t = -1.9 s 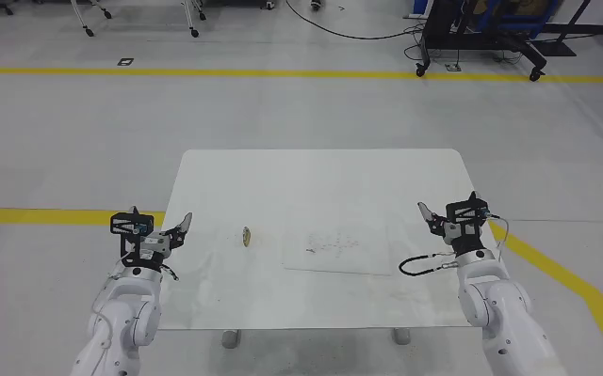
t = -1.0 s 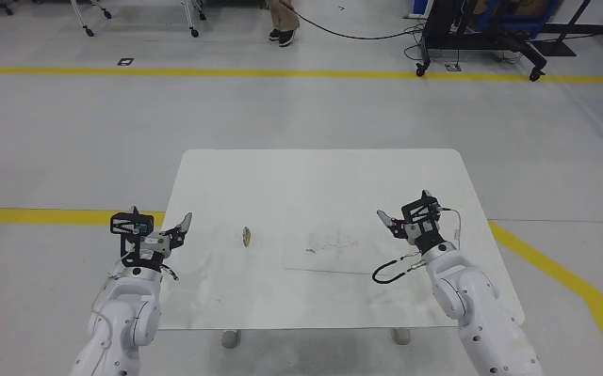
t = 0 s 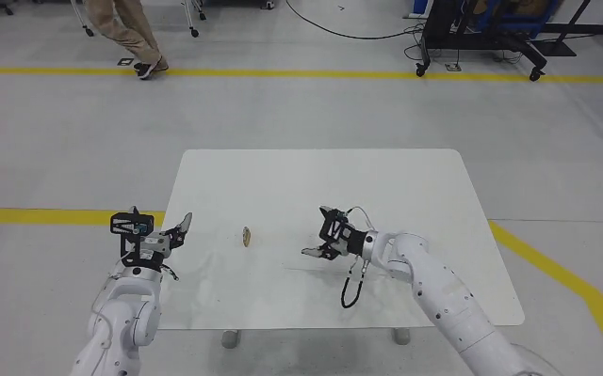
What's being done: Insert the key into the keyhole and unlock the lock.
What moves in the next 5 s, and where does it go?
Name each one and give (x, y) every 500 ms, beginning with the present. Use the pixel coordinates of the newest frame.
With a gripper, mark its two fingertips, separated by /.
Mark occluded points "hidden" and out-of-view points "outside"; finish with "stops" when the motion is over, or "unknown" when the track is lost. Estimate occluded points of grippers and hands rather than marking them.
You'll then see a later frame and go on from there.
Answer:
robot's left gripper: (136, 208)/(197, 216) (136, 209)/(197, 216) (136, 209)/(197, 216) (136, 208)/(197, 216) (167, 194)/(225, 209) (254, 189)/(294, 220) (267, 196)/(299, 231) (267, 199)/(298, 235) (267, 200)/(297, 235) (251, 182)/(292, 212) (224, 171)/(271, 196)
robot's right gripper: (302, 255)/(321, 208) (298, 265)/(303, 238) (302, 248)/(302, 247) (302, 243)/(302, 242) (302, 243)/(302, 242) (302, 243)/(302, 242) (302, 243)/(302, 242) (302, 243)/(302, 242) (299, 238)/(299, 238) (315, 227)/(315, 226) (318, 227)/(318, 227)

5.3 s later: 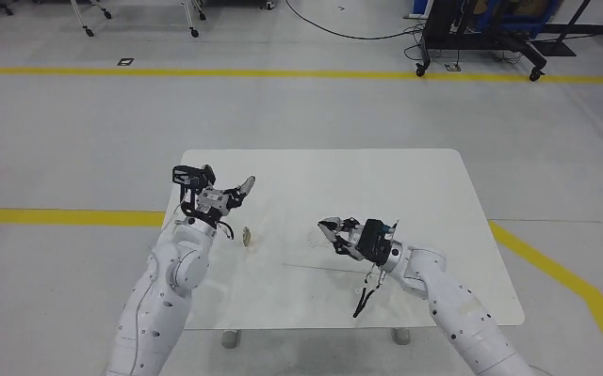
small silver key: (319, 225) (318, 216) (308, 217) (299, 217) (294, 219) (290, 221) (289, 223) (288, 223) (287, 223) (286, 223) (286, 218)
robot's left gripper: (211, 168)/(258, 180) (226, 186)/(246, 188) (262, 204)/(260, 208) (277, 212)/(270, 214) (286, 221)/(286, 225) (287, 223)/(287, 226) (288, 226)/(288, 226) (285, 222)/(285, 222) stops
robot's right gripper: (317, 223)/(317, 223) (316, 207)/(317, 207) (308, 208)/(308, 207) (301, 203)/(301, 203) (296, 204)/(296, 204) (290, 209)/(290, 209) stops

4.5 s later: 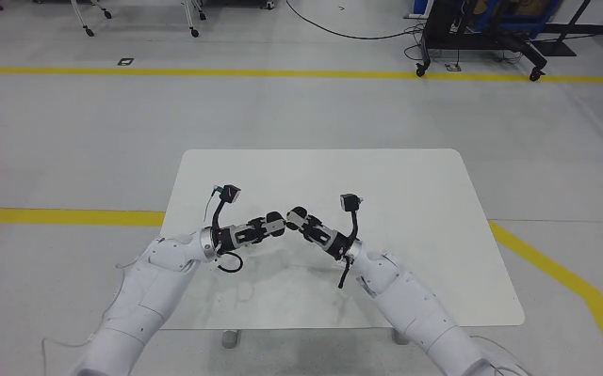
small silver key: (286, 223) (286, 218) (285, 213) (288, 222) (294, 238) (296, 244) (295, 244) (310, 230) (329, 211) (344, 196) (344, 196)
robot's left gripper: (285, 221)/(285, 223) (284, 220)/(284, 220) (279, 213)/(279, 213) (286, 229)/(286, 229) (292, 242)/(292, 243) (293, 245)/(293, 246) (291, 245)/(291, 245) (268, 218)/(273, 228) (232, 203)/(262, 229) (237, 222)/(263, 251) (247, 228)/(255, 235)
robot's right gripper: (287, 212)/(287, 212) (287, 211)/(287, 210) (294, 217)/(296, 209) (305, 221)/(308, 221) (300, 238)/(299, 242) (296, 241)/(295, 243) (295, 243)/(295, 243) (331, 205)/(331, 205) (348, 195)/(347, 196) stops

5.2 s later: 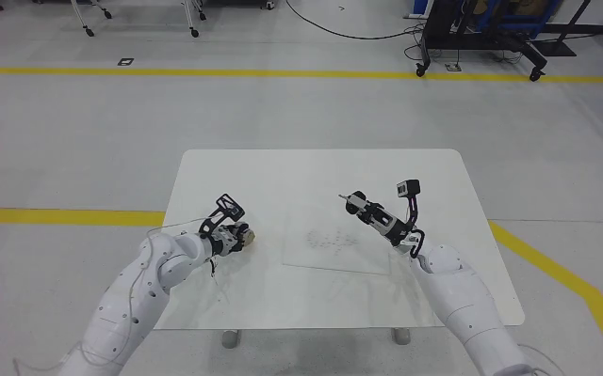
small silver key: (344, 196) (344, 196) (343, 196) (339, 195) (329, 197) (313, 203) (299, 208) (297, 206) (288, 200) (282, 203) (281, 204)
brass padlock: (248, 237) (255, 222) (263, 216) (269, 213) (270, 205) (268, 199) stops
robot's left gripper: (251, 232)/(251, 233) (251, 219)/(251, 220) (261, 205)/(262, 205) (276, 197)/(276, 196) (275, 196)/(275, 195) (275, 192)/(275, 192) (270, 187)/(270, 186) stops
robot's right gripper: (348, 195)/(347, 196) (348, 195)/(347, 196) (348, 195)/(347, 196) (340, 193)/(340, 193) (340, 193)/(340, 193) (340, 193)/(340, 193) (302, 205)/(302, 205) (301, 206)/(301, 206) (291, 199)/(291, 199) (284, 202)/(284, 202) (283, 202)/(283, 202)

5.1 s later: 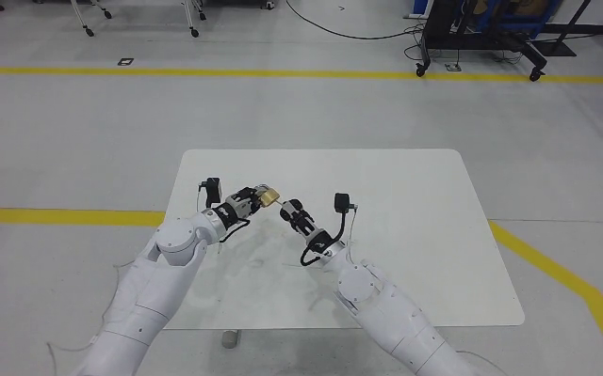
brass padlock: (268, 196) (269, 197) (271, 198) (272, 198) (274, 199) (273, 203) (277, 210) (276, 207) (275, 200) stops
robot's left gripper: (269, 187)/(269, 187) (272, 189)/(272, 188) (272, 188)/(272, 188) (274, 189)/(274, 189) (276, 191)/(276, 191) (275, 196)/(275, 196) (284, 204)/(284, 204) (285, 204)/(285, 204) (279, 192)/(279, 192) stops
robot's right gripper: (284, 201)/(284, 202) (282, 203)/(282, 203) (278, 206)/(278, 206) (281, 203)/(281, 203) (280, 201)/(283, 204) (292, 189)/(292, 199) (288, 204)/(288, 204) (281, 202)/(281, 203) (297, 194)/(290, 201) (303, 195)/(279, 228) (285, 204)/(274, 227)

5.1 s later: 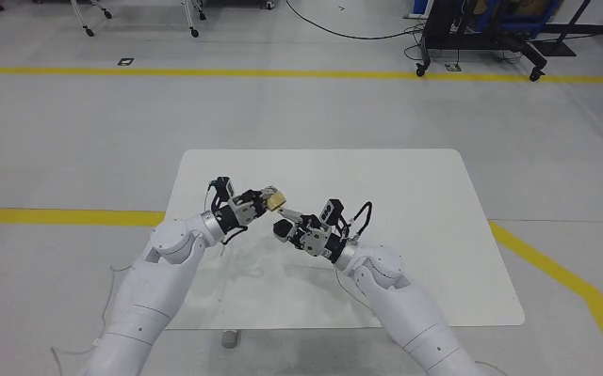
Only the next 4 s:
small silver key: (281, 209) (282, 210) (284, 211) (286, 209) (288, 208) (295, 215) (308, 226) (316, 232) (316, 233)
brass padlock: (274, 199) (277, 201) (278, 203) (279, 201) (279, 200) (286, 209) (297, 223) (304, 233) (304, 239)
robot's left gripper: (278, 189)/(278, 189) (280, 191)/(280, 191) (282, 193)/(282, 193) (280, 190)/(280, 190) (278, 189)/(278, 189) (280, 191)/(280, 191) (306, 214)/(306, 214) (299, 229)/(307, 225) (284, 227)/(314, 213)
robot's right gripper: (282, 207)/(274, 224) (283, 206)/(277, 219) (282, 211)/(282, 212) (287, 204)/(287, 205) (288, 202)/(286, 204) (362, 167)/(319, 201) (418, 176)/(366, 188) stops

